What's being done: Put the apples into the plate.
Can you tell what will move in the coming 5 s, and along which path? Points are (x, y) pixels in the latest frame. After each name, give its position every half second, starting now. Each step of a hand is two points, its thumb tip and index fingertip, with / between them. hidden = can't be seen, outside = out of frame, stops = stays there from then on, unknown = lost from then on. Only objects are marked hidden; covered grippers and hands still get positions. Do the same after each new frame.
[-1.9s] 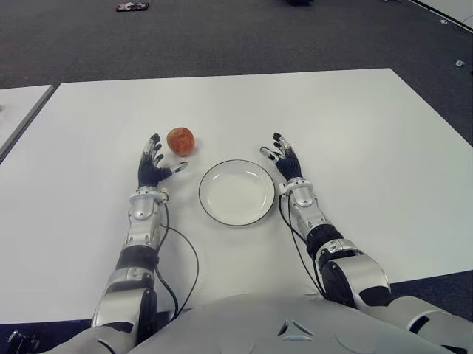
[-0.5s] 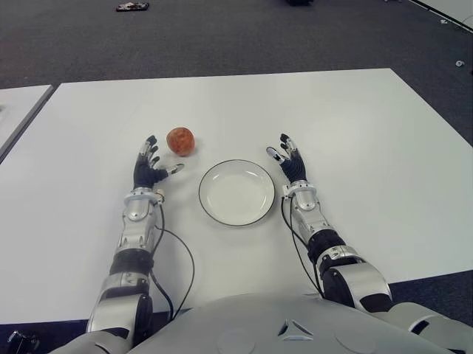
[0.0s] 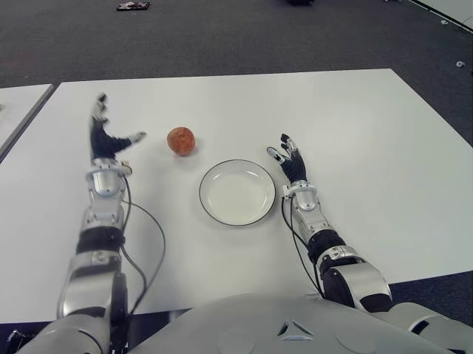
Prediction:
left robot hand: (145, 134)/(104, 94) (140, 94)/(100, 36) (140, 77)/(112, 12) (159, 75)/(153, 14) (185, 88)/(189, 31) (207, 103)/(208, 48) (203, 111)/(203, 60) (198, 119)/(197, 72) (192, 125)/(190, 81) (177, 125)/(180, 81) (171, 131)/(179, 88)

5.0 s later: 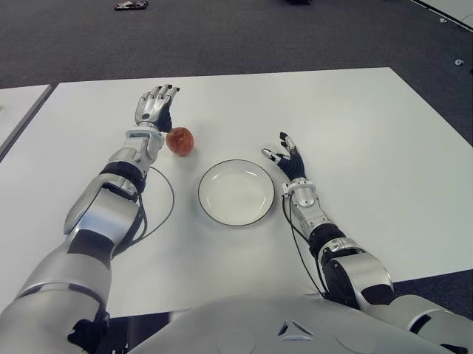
left robot hand: (171, 131)/(179, 88) (171, 132)/(180, 91) (172, 133)/(180, 92) (172, 133)/(178, 90) (179, 124)/(175, 80) (184, 117)/(171, 73) (188, 115)/(170, 75) (190, 125)/(177, 85) (192, 138)/(184, 100) (193, 151)/(191, 115) (192, 155)/(193, 119)

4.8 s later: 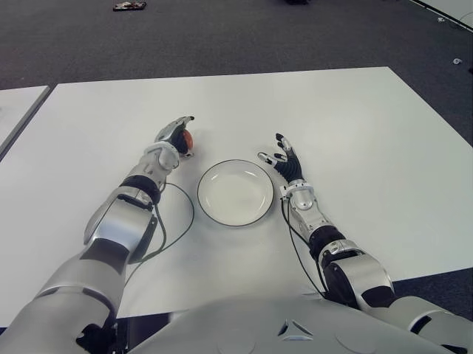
left robot hand: (193, 154)/(194, 118) (191, 156)/(192, 120) (189, 157)/(191, 121) (188, 159)/(189, 122) (189, 158)/(189, 122) (189, 158)/(191, 122) (189, 158)/(193, 122) (190, 158)/(194, 128) (190, 158)/(194, 133) (193, 155)/(193, 134) (195, 149)/(192, 137)

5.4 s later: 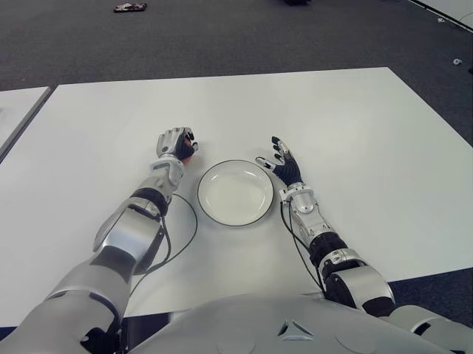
red apple: (180, 149) (179, 135) (182, 124) (190, 143) (197, 161) (193, 161) (191, 162) stops
left robot hand: (196, 144)/(192, 139) (184, 115)/(188, 116) (177, 90)/(186, 89) (177, 95)/(186, 92) (177, 103)/(185, 98) (177, 103)/(184, 99) (175, 104)/(183, 100) (176, 112)/(183, 103) (179, 133)/(188, 110) (176, 146)/(191, 121) (174, 148)/(193, 125)

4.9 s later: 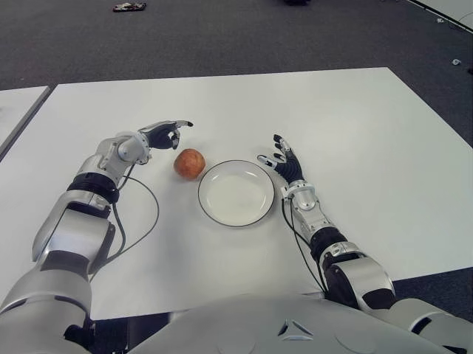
left robot hand: (174, 148)/(193, 125) (174, 149)/(191, 125) (180, 145)/(194, 119) (181, 134)/(188, 105) (183, 121)/(177, 89) (187, 126)/(181, 98) (187, 125)/(180, 100) (187, 125)/(176, 98) (187, 128)/(176, 98) (189, 142)/(188, 111) (182, 150)/(196, 128)

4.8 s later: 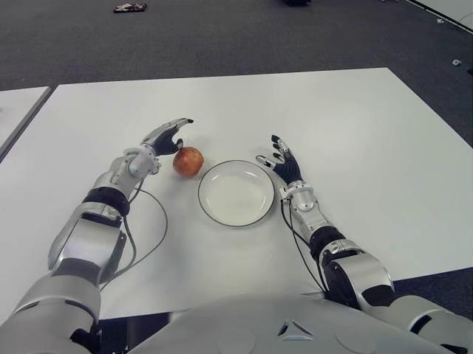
red apple: (188, 162) (196, 168) stops
left robot hand: (181, 146)/(193, 121) (184, 156)/(200, 138) (185, 161)/(200, 148) (184, 161)/(200, 148) (175, 155)/(192, 138) (160, 140)/(171, 117) (155, 125)/(150, 95) (159, 125)/(151, 95) (169, 139)/(167, 110) (181, 159)/(184, 123) (192, 177)/(200, 135)

